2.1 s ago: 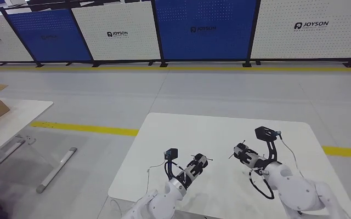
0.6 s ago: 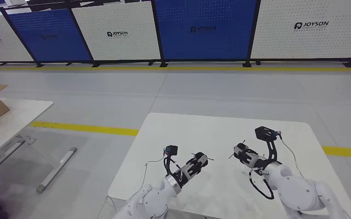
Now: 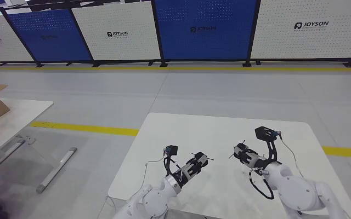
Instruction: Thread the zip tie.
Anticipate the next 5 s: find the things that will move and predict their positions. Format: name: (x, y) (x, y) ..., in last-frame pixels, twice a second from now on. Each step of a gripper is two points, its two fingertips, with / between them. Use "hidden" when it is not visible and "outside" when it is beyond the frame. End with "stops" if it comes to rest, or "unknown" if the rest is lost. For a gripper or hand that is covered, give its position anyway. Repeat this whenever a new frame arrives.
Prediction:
black zip tie: (203, 157) (203, 157) (200, 153) stops
black zip tie: (237, 149) (234, 148) (233, 148) (228, 149) (225, 149) (224, 149) (220, 148) stops
robot's left gripper: (208, 155)/(208, 155) (208, 155)/(208, 155) (204, 148)/(204, 148) stops
robot's right gripper: (233, 148)/(233, 148) (229, 145)/(230, 146) (229, 146)/(230, 146) (222, 146)/(222, 146) (221, 147)/(221, 147) (221, 145)/(221, 146) stops

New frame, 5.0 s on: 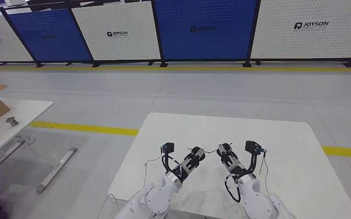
robot's right gripper: (218, 145)/(218, 145) (217, 145)/(217, 145) (217, 145)/(217, 145) (217, 145)/(217, 145) (217, 146)/(217, 146) (218, 145)/(219, 145) (215, 146)/(215, 146) (215, 146)/(215, 146) (215, 145)/(215, 145) (214, 146)/(214, 146) (210, 146)/(216, 150)

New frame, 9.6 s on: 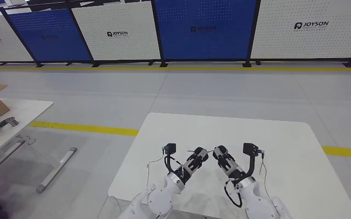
black zip tie: (198, 151) (199, 151) (199, 150) (200, 150) (198, 149) (196, 148) (196, 147) (197, 148) (199, 149) (202, 152) (205, 154)
black zip tie: (216, 150) (216, 150) (215, 150) (215, 150) (211, 148) (209, 146) (208, 145) (210, 146) (212, 147) (216, 150) (219, 153)
robot's left gripper: (207, 149)/(207, 149) (200, 148)/(207, 145) (204, 146)/(204, 146) (206, 147)/(206, 147) (203, 146)/(203, 146) (199, 142)/(199, 142) (199, 142)/(199, 141) (201, 142)/(201, 142) (203, 143)/(203, 143) (207, 146)/(207, 146) (209, 149)/(209, 149)
robot's right gripper: (214, 148)/(214, 148) (215, 148)/(215, 148) (215, 148)/(216, 148) (214, 148)/(214, 148) (210, 147)/(221, 151) (215, 154)/(231, 162) (210, 162)/(230, 164) (208, 162)/(229, 165) (211, 157)/(229, 161) (209, 155)/(221, 157) (209, 156)/(219, 157)

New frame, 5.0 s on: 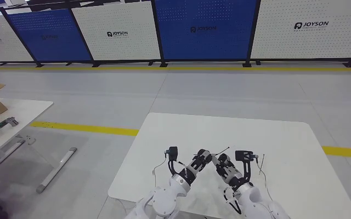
black zip tie: (205, 154) (206, 156) (206, 157) (206, 156) (206, 155) (205, 155) (205, 155) (205, 155) (193, 152) (183, 148) (180, 147)
black zip tie: (219, 153) (220, 155) (219, 156) (218, 156) (216, 157) (214, 159) (214, 161) (214, 164) (199, 156) (186, 150) (183, 148)
robot's left gripper: (209, 149)/(209, 149) (210, 151)/(210, 151) (211, 152)/(211, 152) (211, 150)/(211, 150) (211, 149)/(211, 149) (210, 148)/(210, 148) (210, 149)/(210, 149) (211, 149)/(211, 148) (205, 147)/(205, 147) (184, 141)/(184, 141) (182, 139)/(182, 139)
robot's right gripper: (209, 156)/(219, 157) (210, 157)/(217, 157) (213, 158)/(213, 158) (211, 161)/(211, 161) (210, 163)/(211, 163) (210, 165)/(210, 165) (210, 168)/(210, 168) (210, 169)/(210, 169) (213, 160)/(224, 163) (261, 147)/(266, 162) (269, 146)/(267, 164)

